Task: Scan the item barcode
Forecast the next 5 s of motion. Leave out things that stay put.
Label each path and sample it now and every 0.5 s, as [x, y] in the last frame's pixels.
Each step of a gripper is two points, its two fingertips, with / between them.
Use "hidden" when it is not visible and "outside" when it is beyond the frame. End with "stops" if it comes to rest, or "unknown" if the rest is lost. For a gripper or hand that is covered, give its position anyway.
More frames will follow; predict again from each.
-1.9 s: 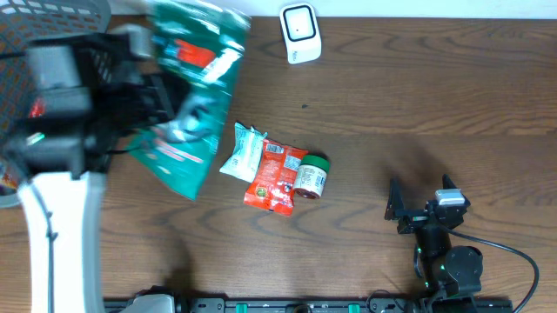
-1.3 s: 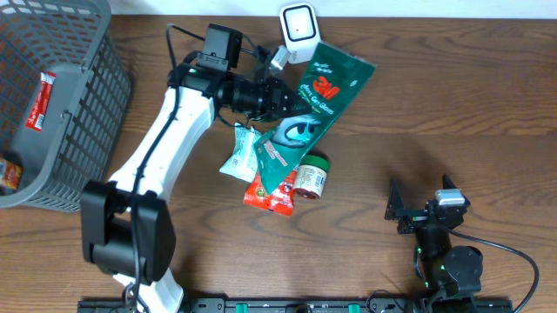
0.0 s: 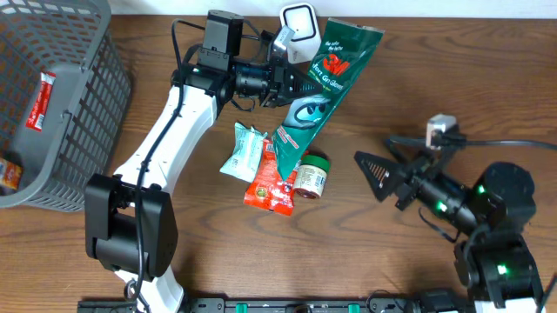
green glove package: [324, 94] [334, 98] [338, 100] [353, 120] [367, 139] [379, 149] [392, 152] stops
robot's left gripper: [320, 90]/[321, 89] [330, 91]/[331, 90] [330, 91]/[331, 90] [307, 81]/[324, 74] [273, 87]/[291, 78] [259, 107]/[282, 101] [253, 107]/[278, 103] [254, 116]/[276, 112] [224, 114]/[257, 115] [75, 52]/[124, 37] [2, 96]/[50, 71]
robot's right gripper: [357, 153]/[380, 139] [334, 136]/[347, 136] [323, 129]/[326, 129] [328, 138]/[328, 138] [379, 140]/[379, 140] [380, 140]/[380, 140] [355, 153]/[386, 148] [397, 131]/[441, 139] [410, 133]/[455, 145] stops

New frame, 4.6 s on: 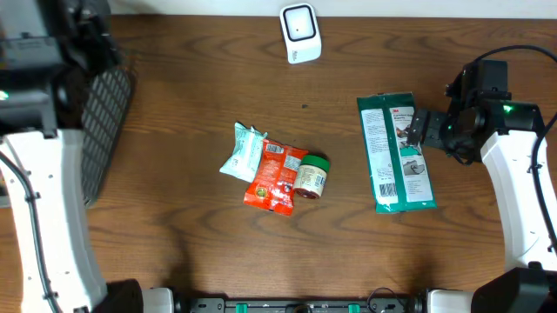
red stick sachet: hidden hidden hidden [41, 101] [41, 101] [51, 103] [56, 103] [62, 80] [66, 48] [169, 58] [246, 99]
robot's left gripper: [47, 57]/[97, 38] outside/[46, 83] [4, 117]/[45, 95] [15, 95]/[54, 84] [24, 106]/[63, 95] [38, 111]/[73, 101] [50, 109]/[69, 103] [53, 100]/[54, 99] [19, 39]/[20, 38] [244, 69]/[246, 69] [346, 142]/[347, 142]

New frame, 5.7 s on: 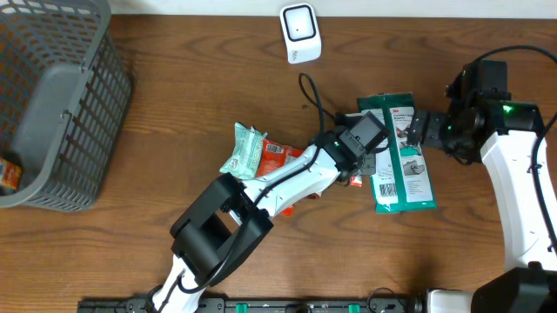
small orange box: [7, 174] [7, 174] [7, 174] [7, 174] hidden hidden hidden [7, 168] [7, 166] stops
robot's left gripper: [358, 160]/[360, 160] [354, 154]/[356, 154] [338, 153]/[365, 151] [329, 119]/[360, 122] [52, 60]/[85, 32] outside/[11, 129] outside/[18, 156] outside/[6, 150] outside/[11, 149] outside/[16, 144] outside/[13, 138]

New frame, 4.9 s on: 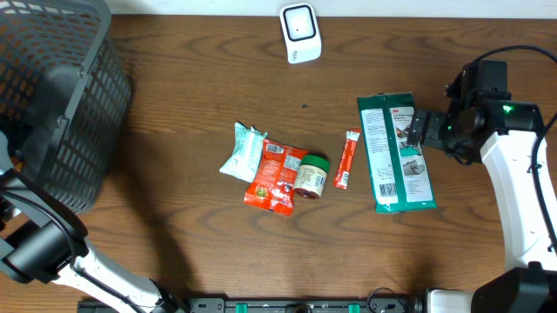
small orange box: [9, 162] [9, 162] [9, 162] [9, 162] hidden hidden hidden [206, 94] [299, 102] [337, 118] [345, 128]
robot's left gripper: outside/[14, 139] outside/[16, 143] outside/[10, 148] outside/[10, 148] outside/[7, 151] outside outside [149, 90]/[167, 80] [292, 94]/[306, 93] [327, 112]/[337, 112] [323, 117]/[336, 117]

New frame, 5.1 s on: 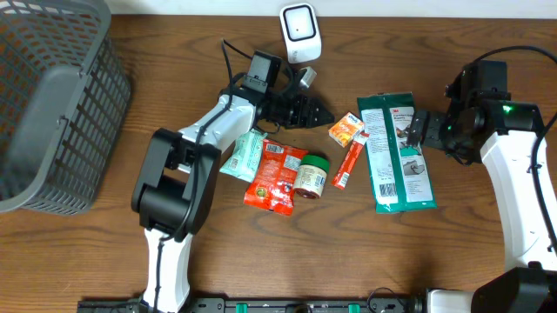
robot's left gripper: [320, 119]/[334, 118] [258, 120]/[288, 128] [178, 118]/[210, 114] [132, 76]/[161, 68] [97, 57]/[125, 48] [135, 63]/[164, 54] [156, 79]/[198, 69] stops
robot's right gripper: [410, 134]/[454, 146] [410, 134]/[454, 146] [410, 133]/[454, 146] [402, 127]/[442, 144] [399, 125]/[438, 144] [395, 123]/[430, 140] [386, 123]/[423, 140] [386, 123]/[423, 140] [386, 123]/[423, 140] [382, 119]/[416, 135] [374, 121]/[391, 129]

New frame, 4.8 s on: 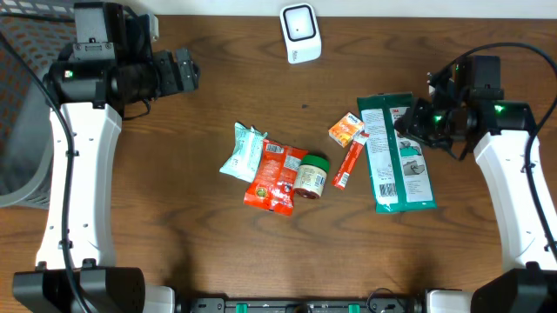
robot's right gripper: [393, 124]/[399, 127] [368, 109]/[390, 118] [349, 110]/[369, 119] [353, 118]/[366, 126] [355, 122]/[364, 128] [350, 126]/[355, 129] [349, 128]/[354, 131] [351, 132]/[352, 132] [356, 122]/[356, 122] [332, 115]/[349, 113] [372, 109]/[387, 115]

